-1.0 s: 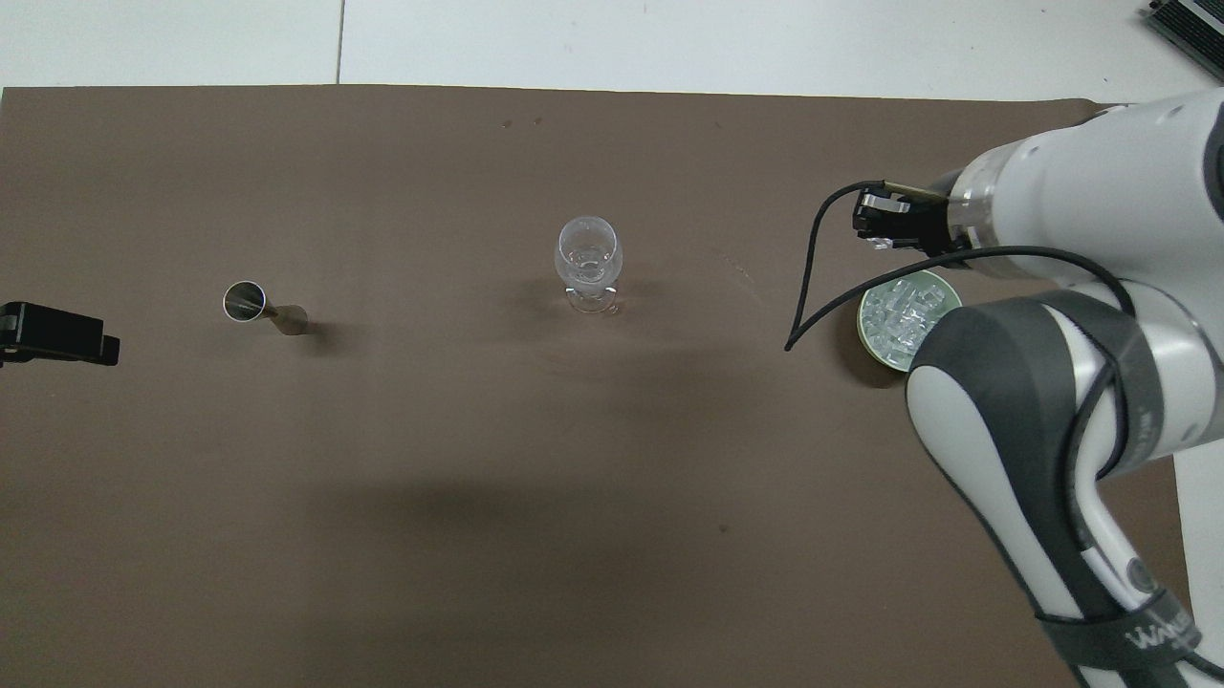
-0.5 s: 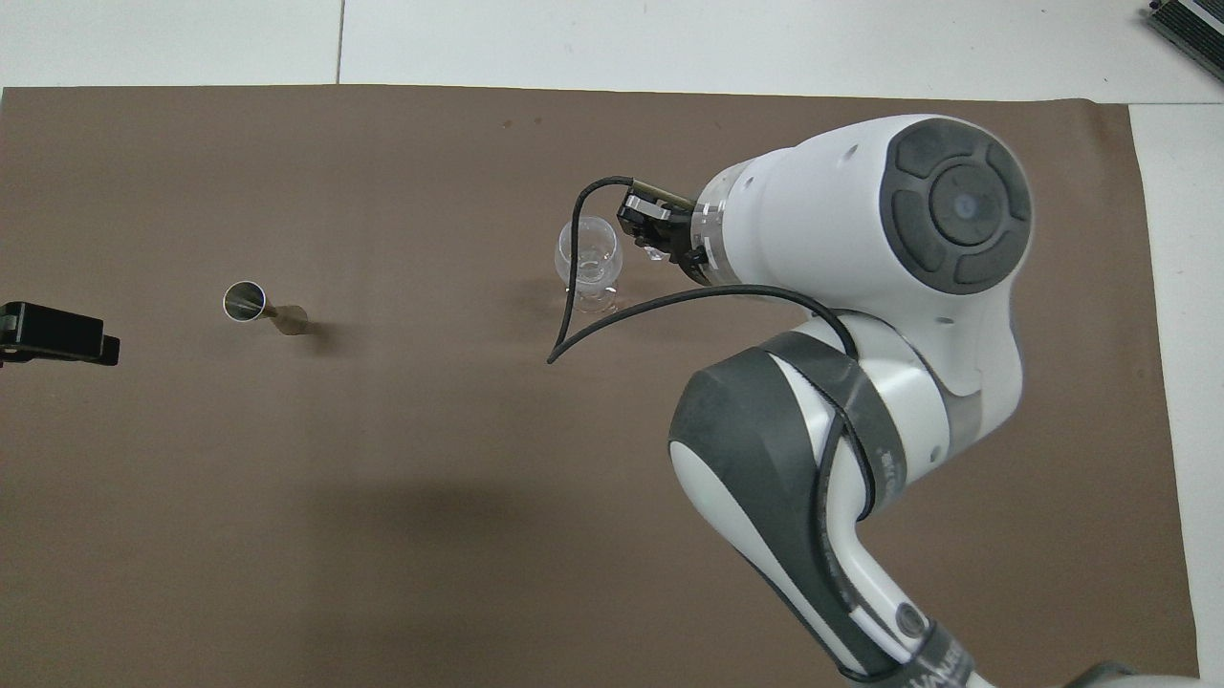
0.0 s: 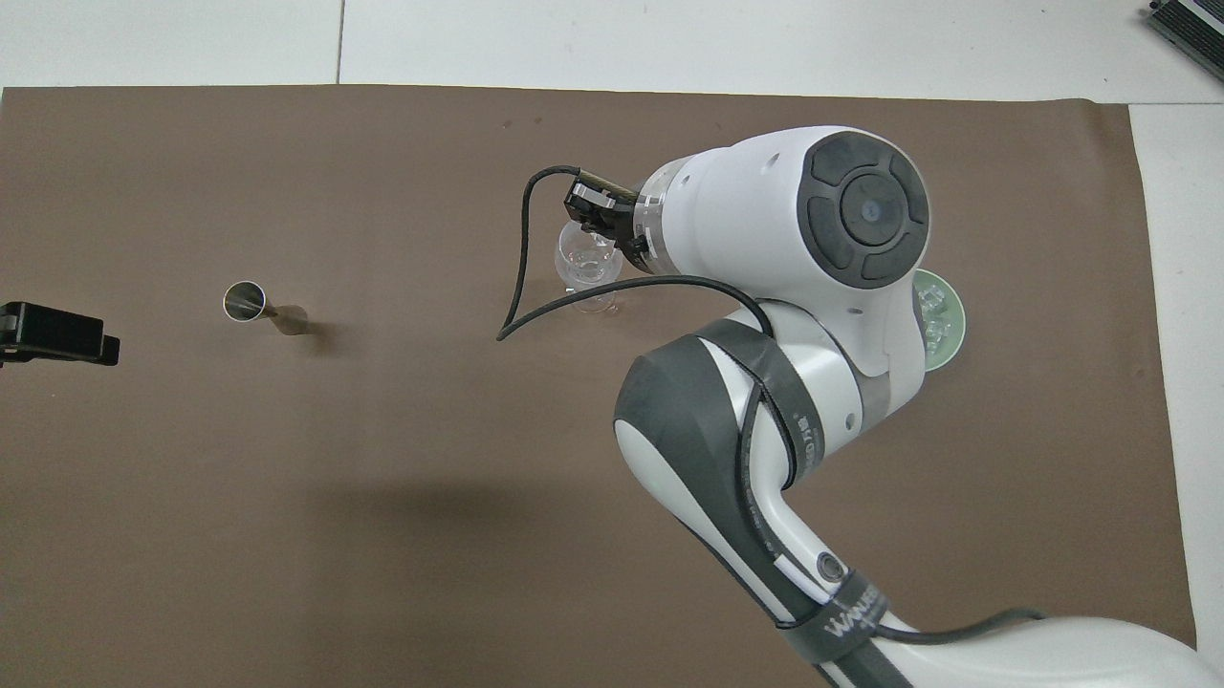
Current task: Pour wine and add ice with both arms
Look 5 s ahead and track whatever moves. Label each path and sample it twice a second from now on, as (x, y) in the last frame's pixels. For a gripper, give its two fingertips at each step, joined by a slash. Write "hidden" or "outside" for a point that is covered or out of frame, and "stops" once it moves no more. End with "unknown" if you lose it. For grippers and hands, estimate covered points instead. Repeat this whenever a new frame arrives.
clear ice cube: (599, 243) (589, 245) (588, 245) (583, 245) (578, 248) (577, 251) (577, 254) (582, 260) stops
right gripper: (597, 247)/(606, 233) (587, 247)/(597, 233) (586, 247)/(596, 233) (582, 247)/(591, 234) (578, 250)/(587, 237) (577, 253)/(587, 239) (575, 255)/(586, 239) (575, 252)/(590, 228) (625, 231)/(636, 207) (785, 261)/(789, 234) (895, 272)/(895, 245)

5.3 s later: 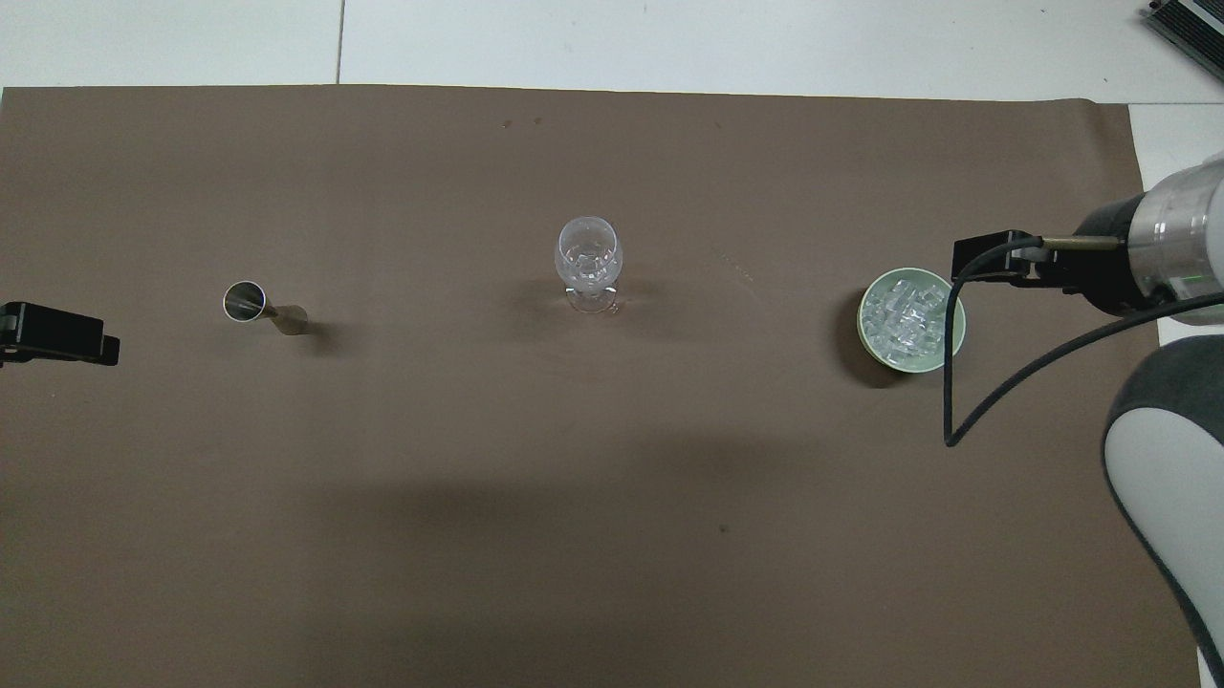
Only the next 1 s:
right gripper: (966, 277)/(964, 250) (975, 283)/(973, 256) (970, 334)/(968, 308)

